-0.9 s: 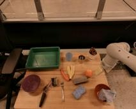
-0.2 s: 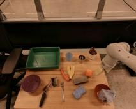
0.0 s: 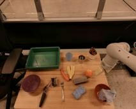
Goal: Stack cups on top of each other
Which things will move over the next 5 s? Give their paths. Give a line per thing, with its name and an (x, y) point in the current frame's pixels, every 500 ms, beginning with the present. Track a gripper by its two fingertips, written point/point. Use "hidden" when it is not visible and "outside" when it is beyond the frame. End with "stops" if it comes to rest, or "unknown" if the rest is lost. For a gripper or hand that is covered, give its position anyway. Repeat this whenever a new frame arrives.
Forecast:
robot's right gripper: (96, 75)/(106, 72) (96, 75)/(106, 72) (96, 75)/(106, 72) (94, 73)/(104, 68) (82, 69)/(87, 60) (78, 68)/(83, 59) (78, 67)/(82, 57) (79, 68)/(83, 59) (79, 66)/(83, 57) (77, 64)/(81, 56) (77, 65)/(81, 58)

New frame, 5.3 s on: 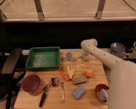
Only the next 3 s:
small metal cup: (81, 59) (80, 61) (79, 53) (71, 47) (69, 50) (69, 53) (69, 55)
robot's right gripper: (78, 65)/(80, 60) (79, 63)/(79, 62) (77, 56)/(78, 55) (70, 50)/(71, 50) (67, 55)/(68, 51) (67, 58)/(68, 53) (68, 60)/(70, 52)

